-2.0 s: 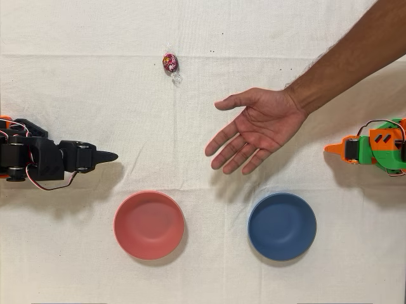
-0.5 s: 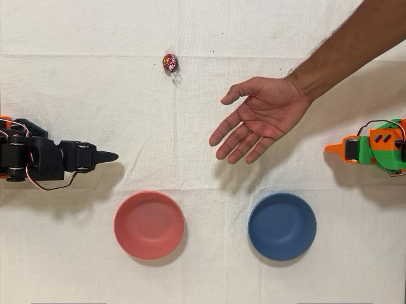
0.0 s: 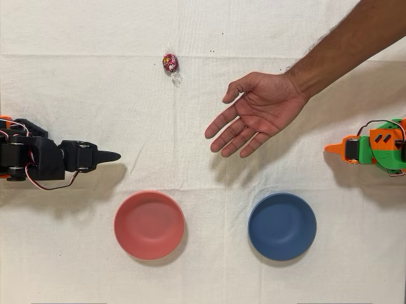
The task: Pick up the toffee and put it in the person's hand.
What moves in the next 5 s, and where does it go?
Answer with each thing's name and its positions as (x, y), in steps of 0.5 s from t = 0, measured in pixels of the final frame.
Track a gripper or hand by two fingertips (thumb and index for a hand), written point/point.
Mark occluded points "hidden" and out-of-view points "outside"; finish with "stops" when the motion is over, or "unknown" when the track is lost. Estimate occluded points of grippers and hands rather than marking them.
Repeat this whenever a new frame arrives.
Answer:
person's hand: (224, 101)/(207, 137) (226, 98)/(209, 134) (228, 97)/(212, 137) (230, 101)/(213, 142) (230, 102)/(213, 143) (228, 100)/(211, 140) (226, 99)/(209, 138) (224, 98)/(206, 136) (222, 97)/(203, 135) stops
gripper: (116, 155)/(116, 155) (115, 156)/(115, 156) (123, 157)/(123, 157) (134, 133)/(134, 133) (143, 98)/(143, 98) (160, 68)/(160, 67) (164, 59)/(170, 54) (159, 66)/(173, 55) (157, 71)/(173, 59) (166, 64)/(182, 50) (168, 64)/(184, 50)

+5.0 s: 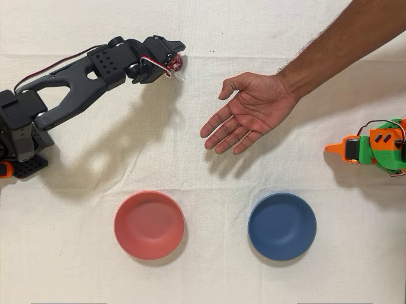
red wrapped toffee: (175, 61) (178, 61) (178, 61) (178, 61) (178, 60) (179, 60) (182, 61) (191, 71) (203, 82) (211, 86) (216, 86)
person's hand: (220, 98)/(202, 136) (219, 99)/(202, 136) (220, 100)/(203, 138) (219, 102)/(202, 140) (218, 105)/(201, 143) (216, 102)/(200, 140) (215, 99)/(198, 137) (214, 97)/(195, 133) (211, 92)/(190, 128) (205, 85)/(183, 123) (204, 83)/(182, 122)
gripper: (168, 64)/(184, 50) (176, 69)/(191, 55) (179, 71)/(193, 59) (176, 66)/(190, 54) (176, 65)/(184, 57) (176, 66)/(182, 59) (181, 62)/(186, 56) (190, 70)/(196, 64) (202, 83)/(208, 77) (212, 88)/(217, 82) (219, 85)/(222, 78)

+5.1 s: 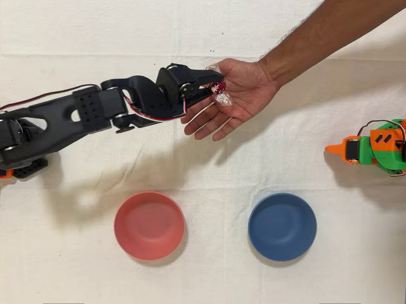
red wrapped toffee: (217, 86) (225, 85) (227, 88) (229, 94) hidden hidden hidden hidden hidden hidden hidden
person's hand: (204, 82)/(182, 122) (204, 74)/(181, 127) (204, 74)/(182, 127) (202, 77)/(187, 125) outside outside outside outside outside outside outside
gripper: (219, 85)/(223, 79) (226, 86)/(230, 80) (230, 90)/(234, 83) (228, 97)/(236, 86) (220, 129)/(227, 124) (176, 165)/(176, 165) (128, 165)/(128, 165) (115, 161)/(115, 161) (114, 159)/(114, 159) (115, 158)/(115, 158) (111, 157)/(111, 157)

